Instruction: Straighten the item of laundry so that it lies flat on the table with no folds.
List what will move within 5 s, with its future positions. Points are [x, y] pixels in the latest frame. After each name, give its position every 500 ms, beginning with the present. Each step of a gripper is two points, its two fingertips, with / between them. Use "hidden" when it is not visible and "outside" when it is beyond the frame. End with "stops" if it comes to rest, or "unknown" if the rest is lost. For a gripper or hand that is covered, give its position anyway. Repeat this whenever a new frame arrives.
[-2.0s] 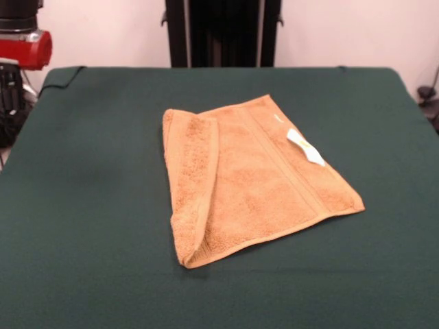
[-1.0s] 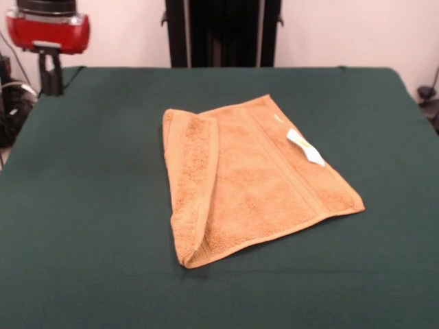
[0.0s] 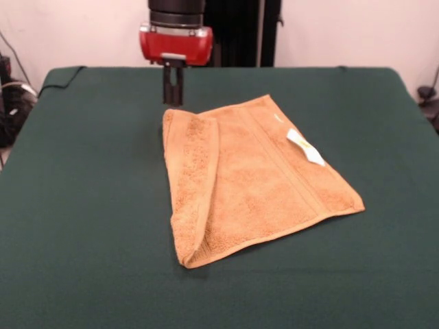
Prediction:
gripper: [175, 103]/[175, 103] [200, 115]/[200, 115] [222, 127]/[222, 127] [235, 131]/[214, 128] [235, 131]/[214, 128] [215, 124]/[194, 120] [179, 103]/[156, 99] [185, 108]/[163, 104] [192, 114]/[170, 110] [193, 127]/[171, 123] [200, 137]/[178, 133]

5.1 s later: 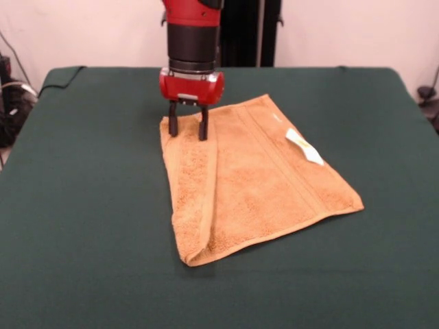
orange towel: [245, 179] [246, 180] [246, 179] [244, 177] [244, 173] [239, 171] [235, 171] stops
gripper: [200, 138]/[178, 135] [191, 139]/[191, 139] [190, 138]/[190, 138] [178, 128]/[178, 128] [155, 116]/[155, 116] [152, 114]/[149, 114] [159, 116]/[137, 116] [166, 117]/[143, 117] [192, 116]/[168, 116] [221, 122]/[198, 123] [202, 128]/[202, 128]

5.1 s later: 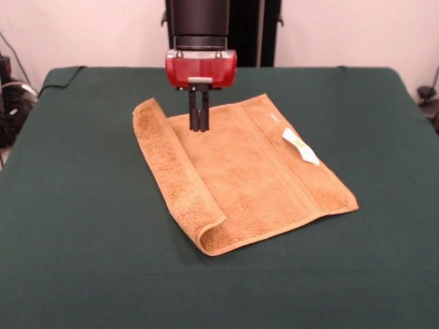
gripper: [202, 129]/[202, 129] [205, 136]/[205, 136] [220, 148]/[220, 148] [222, 152]/[222, 152] [218, 151]/[218, 151] [193, 136]/[193, 136] [185, 135]/[185, 135] [198, 140]/[198, 140] [200, 141]/[200, 141] [200, 141]/[200, 141] [195, 141]/[195, 141]

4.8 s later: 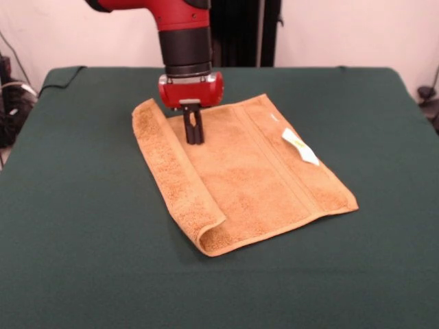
orange towel: [235, 171] [235, 171] [235, 171] [235, 171] [234, 171] [233, 171] [229, 175] [217, 180] stops
gripper: [197, 141]/[197, 141] [194, 141]/[194, 141] [193, 141]/[193, 141] [189, 141]/[189, 141] [186, 143]/[186, 143] [178, 141]/[178, 141] [149, 131]/[149, 131] [124, 123]/[124, 123] [114, 122]/[114, 122] [104, 113]/[104, 113] [99, 85]/[70, 84]

